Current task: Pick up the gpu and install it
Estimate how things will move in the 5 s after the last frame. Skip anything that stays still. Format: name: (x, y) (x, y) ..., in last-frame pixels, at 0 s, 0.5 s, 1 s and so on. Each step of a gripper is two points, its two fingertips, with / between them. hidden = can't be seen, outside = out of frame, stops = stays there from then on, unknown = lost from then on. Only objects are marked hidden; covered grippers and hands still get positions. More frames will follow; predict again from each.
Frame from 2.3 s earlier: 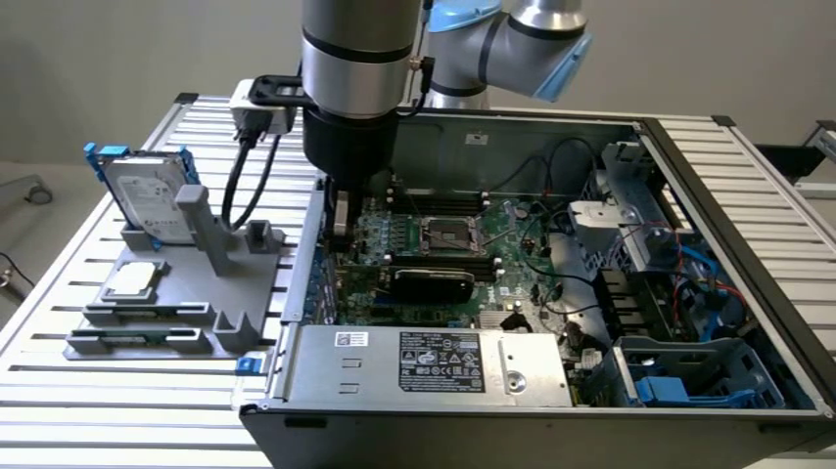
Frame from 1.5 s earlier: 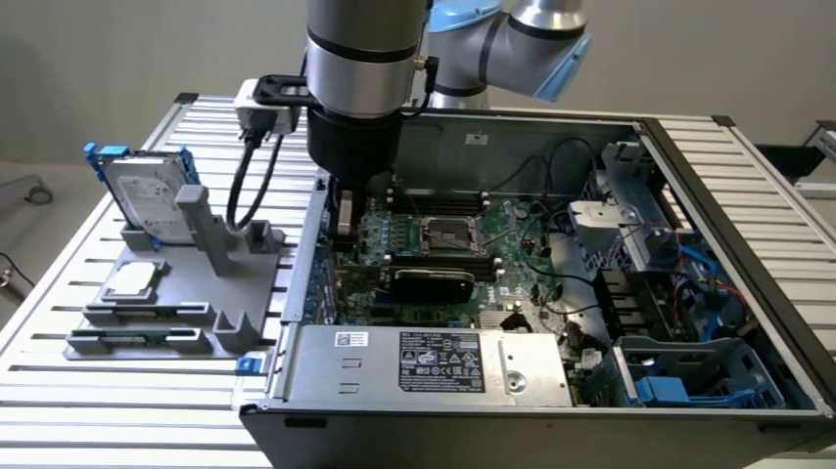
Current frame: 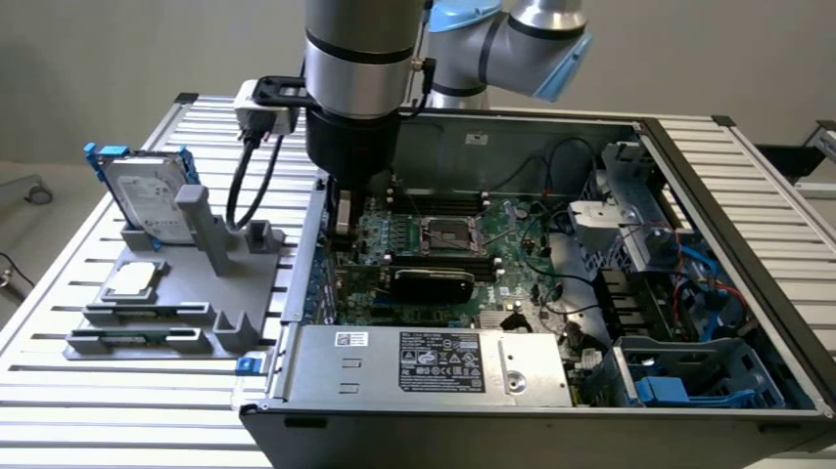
gripper: (342, 246)/(342, 247) (341, 246)/(341, 247) (340, 246)/(340, 247) (340, 247)/(340, 247) (340, 249)/(340, 249) (342, 248)/(342, 248) (354, 246)/(354, 246) (370, 246)/(370, 246) (390, 246)/(390, 246) (409, 246)/(409, 246) (410, 245)/(410, 246)

